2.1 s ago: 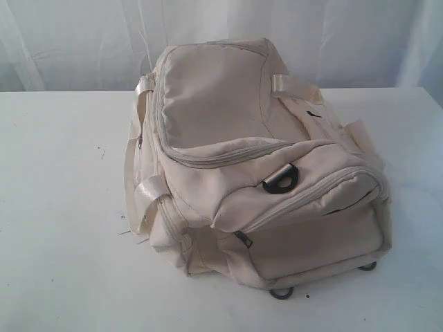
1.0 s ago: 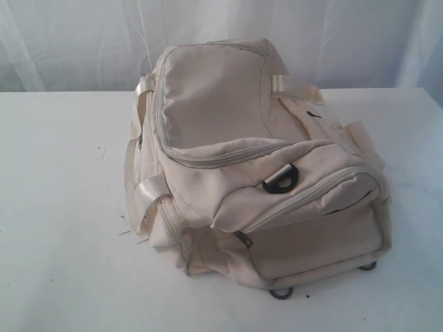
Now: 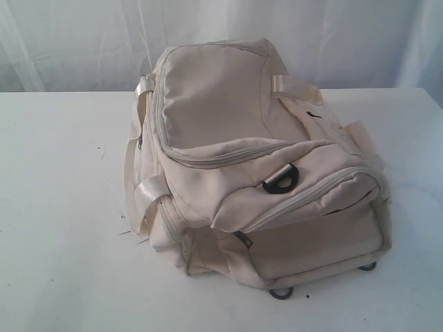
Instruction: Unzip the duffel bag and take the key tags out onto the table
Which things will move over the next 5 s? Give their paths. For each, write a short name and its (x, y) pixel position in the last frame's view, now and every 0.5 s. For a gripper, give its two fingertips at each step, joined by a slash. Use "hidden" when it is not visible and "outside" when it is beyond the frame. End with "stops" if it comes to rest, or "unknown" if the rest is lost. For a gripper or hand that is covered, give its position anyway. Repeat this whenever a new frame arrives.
beige duffel bag: (249, 174) (249, 174) (249, 174) (249, 174) (249, 174) (248, 174) (248, 175) (249, 180) (251, 190) (253, 197) (255, 204)
robot's left gripper: outside outside outside outside (11, 145)/(13, 147) (29, 164)/(32, 166) (41, 173)/(43, 175) (41, 173)/(43, 175) (41, 173)/(43, 175) (47, 174)/(49, 176) (72, 168)/(74, 170)
robot's right gripper: outside outside outside outside outside (318, 159)/(357, 172) (298, 214)/(337, 228) (324, 232)/(326, 233) (342, 291)/(343, 291) (349, 320)/(350, 320) outside

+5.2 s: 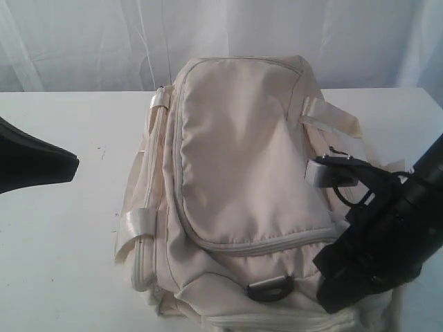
beige duffel bag: (256, 206) (259, 207) (260, 207) (261, 207) (262, 207) (264, 207) (266, 206) (267, 206) stops
robot's left gripper: (73, 169)/(75, 171) (73, 169)/(75, 171) (74, 169)/(75, 171) (74, 173)/(76, 175) (74, 175)/(75, 177) (74, 175)/(75, 178) (126, 152)/(127, 153) (282, 138)/(284, 139) (312, 125)/(348, 155) (318, 127)/(372, 132) (322, 162)/(374, 156)
robot's right gripper: (323, 317)/(325, 317) (294, 279)/(313, 273) (277, 192)/(307, 181) (358, 196)/(388, 171) (361, 240)/(376, 224) (381, 199)/(381, 199) (401, 140)/(402, 139) (375, 138)/(376, 138) (426, 124)/(427, 124) stops

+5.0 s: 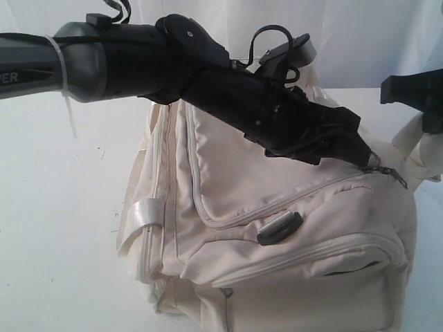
robot's left gripper: (322, 162)/(374, 156) (351, 159)/(397, 148) (361, 163)/(384, 158) (375, 150)/(380, 150) (369, 167)/(374, 167) (311, 174)/(314, 176) (219, 210)/(223, 213) (128, 194)/(132, 197) (139, 168)/(143, 171) (151, 175)/(154, 178) (146, 156)/(150, 159)
robot's right gripper: (428, 123)/(429, 123) (429, 122)/(430, 123) (429, 122)/(430, 122) (431, 122)/(432, 122) (433, 122)/(434, 122) (434, 124)/(435, 124) (436, 123)/(437, 123) (433, 128)/(434, 128) (363, 146)/(415, 139) (250, 185)/(276, 140) (219, 221)/(237, 163)

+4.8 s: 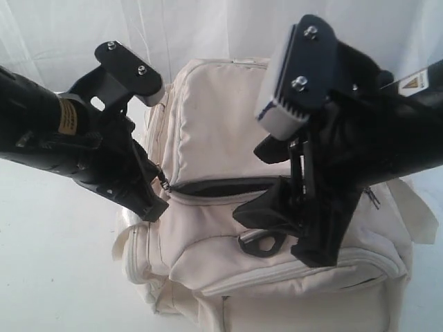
beige duffel bag: (267, 206) (267, 206) (267, 207) (266, 211) (264, 215) (265, 219) (266, 221) stops
robot's left gripper: (151, 171)/(155, 174) (140, 150)/(144, 152) (139, 151)/(143, 154) (124, 129)/(129, 132) (94, 109)/(101, 112) (96, 108)/(103, 111) (81, 102)/(88, 105) (77, 115)/(83, 118) (106, 125)/(110, 128) (105, 113)/(109, 116) (106, 112)/(109, 115)
robot's right gripper: (236, 217)/(255, 159) (196, 230)/(215, 174) (207, 231)/(208, 227) (211, 238)/(213, 236) (252, 250)/(253, 247) (321, 254)/(322, 252) (358, 223)/(360, 221) (342, 265)/(367, 237) (177, 195)/(209, 164) (130, 179)/(165, 148) (150, 184)/(151, 183)

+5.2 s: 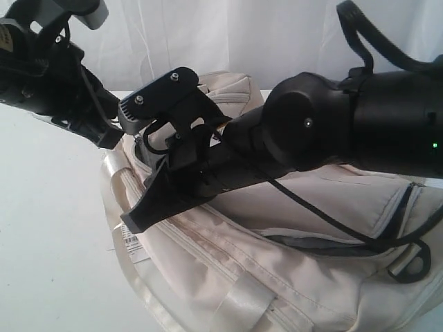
beige duffel bag: (269, 223) (265, 226) (264, 229) (264, 231) (266, 233) (268, 233) stops
robot's left gripper: (113, 106)/(117, 108) (127, 93)/(131, 96) (124, 97)/(129, 99) (147, 97)/(152, 98) (164, 90)/(169, 91) (172, 77)/(177, 79) (197, 59)/(202, 61) (206, 60)/(210, 61) (181, 38)/(211, 53) (144, 53)/(148, 55) (99, 96)/(102, 98)
robot's right gripper: (149, 193)/(151, 192) (148, 204)/(150, 203) (178, 226)/(179, 225) (203, 246)/(205, 245) (200, 267)/(201, 266) (198, 271)/(200, 270) (201, 285)/(203, 284) (205, 295)/(207, 294) (211, 324)/(212, 323) (203, 310)/(209, 303) (175, 296)/(215, 249)

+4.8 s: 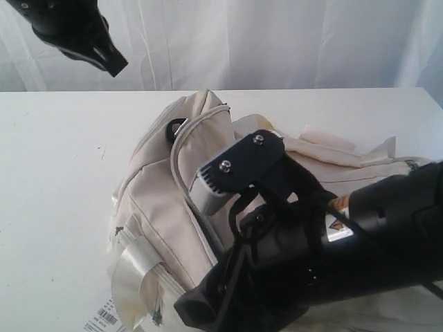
beige duffel bag: (270, 234) (270, 234) (270, 234) (272, 226) (275, 211) (278, 203) (280, 199) (273, 218) stops
robot's left gripper: (113, 61)/(115, 63) (71, 149)/(74, 151) (47, 184)/(49, 186) (49, 181)/(51, 183) (56, 183)/(59, 185) (57, 184)/(59, 186) (57, 188)/(60, 190) (59, 189)/(61, 191) stops
robot's right gripper: (179, 318)/(217, 275) (227, 223)/(262, 179) (240, 255)/(276, 202) (287, 162)/(287, 161) (325, 67)/(326, 67) (328, 85)/(339, 73) (349, 48)/(377, 30) (340, 72)/(352, 64) (364, 82)/(396, 59) (275, 161)/(276, 161) (300, 202)/(300, 202)

